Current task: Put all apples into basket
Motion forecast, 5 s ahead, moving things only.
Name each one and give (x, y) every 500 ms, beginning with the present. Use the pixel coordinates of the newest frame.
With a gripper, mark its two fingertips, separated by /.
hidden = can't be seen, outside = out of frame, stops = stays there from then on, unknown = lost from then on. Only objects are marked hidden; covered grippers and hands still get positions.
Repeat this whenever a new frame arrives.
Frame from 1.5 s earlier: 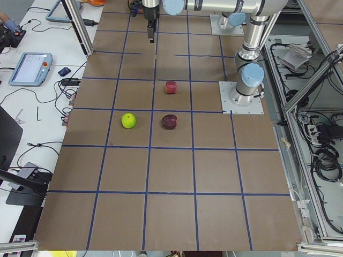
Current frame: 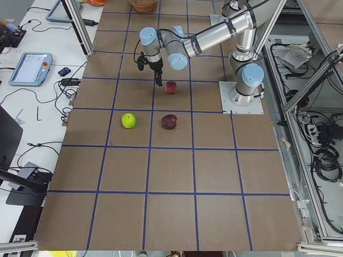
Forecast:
red apple: (171, 87) (171, 87) (171, 86) (167, 67) (162, 48) (160, 45) (159, 46) (157, 47) (157, 47) (157, 47) (153, 36)
robot's left gripper: (162, 87)/(162, 76) (169, 90)/(169, 79) (171, 93)/(171, 82) (165, 79)/(166, 70) (162, 51)/(163, 42) (158, 50)/(159, 40) (149, 52)/(150, 41) (145, 78)/(148, 66) (155, 107)/(159, 94) (163, 124)/(166, 110) (169, 129)/(169, 115)
robot's right gripper: outside outside outside outside outside outside outside (158, 7)/outside (156, 35)/(155, 28) (158, 49)/(157, 42) (158, 52)/(157, 45)

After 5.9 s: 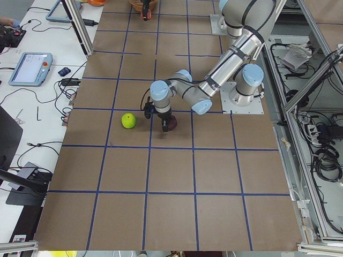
red apple: (146, 14) hidden hidden (141, 1) (139, 1) stops
dark purple-red apple: (169, 122) (169, 121) (169, 121) (169, 120) (167, 118) (167, 116) (163, 90) (159, 64) (156, 45) stops
robot's left gripper: (167, 130)/(167, 117) (168, 129)/(168, 116) (167, 129)/(167, 115) (168, 128)/(167, 114) (168, 125)/(167, 111) (168, 124)/(168, 111) (162, 98)/(164, 88) (158, 61)/(160, 51) (158, 51)/(159, 42) (157, 51)/(159, 41) (153, 57)/(153, 45)
robot's right gripper: (145, 17)/(147, 12) outside outside outside outside outside outside outside outside (160, 2)/outside (160, 10)/(160, 3)

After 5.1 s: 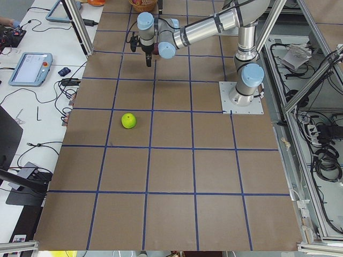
dark purple-red apple: (156, 48) hidden hidden hidden (154, 39) (149, 18) (145, 1) hidden hidden hidden hidden
green apple: (129, 120) (129, 120) (129, 120) (129, 120) (129, 115) (129, 103) (131, 90) (140, 75) (148, 61) (155, 48) (155, 48)
robot's left gripper: (150, 64)/(150, 52) (137, 102)/(138, 89) (123, 116)/(127, 103) (122, 124)/(127, 111) (123, 127)/(129, 114) (124, 125)/(129, 113) (127, 87)/(131, 77) (139, 55)/(142, 46) (151, 51)/(153, 42) (149, 50)/(151, 40) (139, 61)/(141, 51)
robot's right gripper: (160, 14)/(160, 7) (160, 36)/(159, 29) (158, 47)/(157, 41) (159, 53)/(158, 46) (157, 50)/(156, 44) (146, 25)/(148, 20) (144, 2)/outside outside outside stops

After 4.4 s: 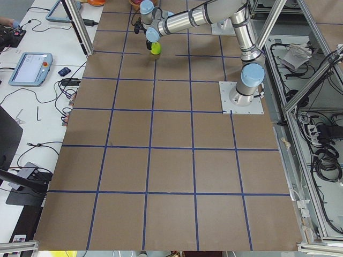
green apple: (155, 48) (155, 48) (155, 48) (155, 48) (155, 49) (153, 45) (150, 39) hidden hidden hidden hidden
robot's left gripper: (151, 50)/(153, 40) (140, 59)/(142, 49) (138, 62)/(140, 52) (144, 60)/(146, 49) (149, 56)/(151, 45) (153, 48)/(154, 37) stops
robot's right gripper: outside outside (140, 1)/outside (144, 28)/(146, 23) (154, 47)/(155, 41) (156, 53)/(156, 46) (151, 48)/(152, 42) (142, 16)/(143, 10) outside outside outside

